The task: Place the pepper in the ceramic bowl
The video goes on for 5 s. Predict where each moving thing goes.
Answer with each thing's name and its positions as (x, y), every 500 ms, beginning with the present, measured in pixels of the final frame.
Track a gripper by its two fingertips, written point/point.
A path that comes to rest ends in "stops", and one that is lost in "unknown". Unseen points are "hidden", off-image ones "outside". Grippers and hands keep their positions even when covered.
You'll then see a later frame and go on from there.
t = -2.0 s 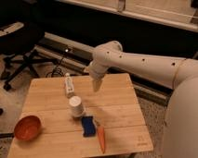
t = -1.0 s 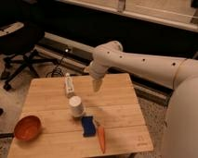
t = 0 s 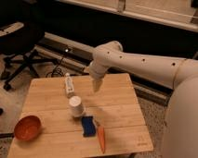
robot's right gripper: (93, 90)/(83, 72) (99, 88)/(84, 73) (115, 95)/(95, 85) (116, 112)/(94, 104) (118, 116)/(96, 109) (116, 115)/(94, 110) (115, 117)/(92, 122) (116, 125)/(94, 131) (115, 128)/(93, 132) (116, 128)/(95, 133) (115, 128)/(95, 133)

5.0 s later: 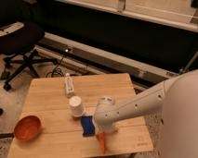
orange carrot-shaped pepper: (102, 138) (107, 138) (109, 139) (106, 138) (100, 136) hidden hidden (51, 133) (42, 130) (33, 123) (31, 120)
robot's right gripper: (115, 128)/(95, 133) (108, 128)/(101, 131) (105, 131)/(103, 132) (102, 131)/(101, 132) (96, 126)/(95, 126) (78, 129)/(76, 130) (59, 129)/(57, 130) (45, 128)/(44, 129) (37, 126)/(36, 127) (24, 116)/(23, 117) (23, 114)/(22, 115)

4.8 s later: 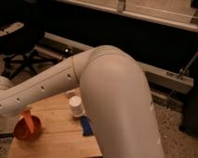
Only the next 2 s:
orange carrot-shaped pepper: (28, 120) (36, 121) (32, 122) (29, 122) (28, 121)
robot's right gripper: (21, 114)/(19, 115) (28, 116)/(27, 117) (27, 117)/(26, 118) (24, 115)/(19, 118) (32, 111)/(11, 122)

